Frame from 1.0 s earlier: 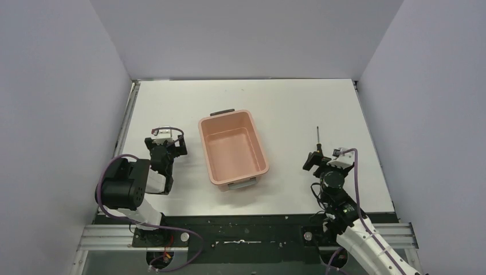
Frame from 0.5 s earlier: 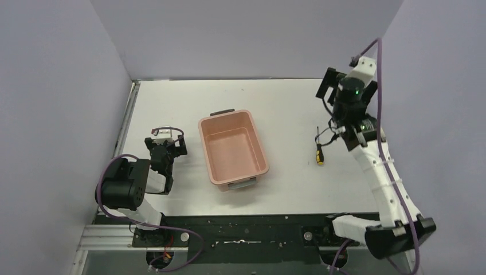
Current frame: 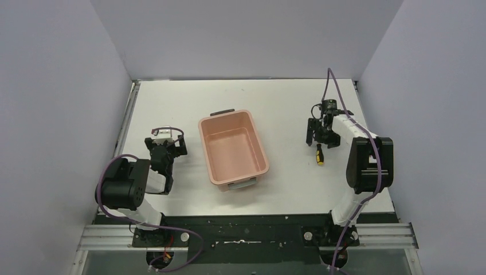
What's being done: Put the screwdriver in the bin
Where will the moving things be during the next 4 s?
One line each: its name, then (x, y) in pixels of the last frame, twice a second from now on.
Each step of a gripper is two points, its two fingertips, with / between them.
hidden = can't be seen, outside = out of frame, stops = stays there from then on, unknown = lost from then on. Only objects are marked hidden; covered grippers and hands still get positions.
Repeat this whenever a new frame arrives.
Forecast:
screwdriver with black and yellow handle: (319, 147) (319, 147) (308, 105) (234, 121) (232, 160) stops
right gripper: (309, 144)/(333, 147) (318, 148)/(324, 148) (306, 112)/(312, 111) (235, 132)/(241, 129) (233, 166)/(241, 162) (230, 154)/(253, 147) (232, 131)/(266, 122) (286, 142)/(324, 140) (295, 154)/(330, 155)

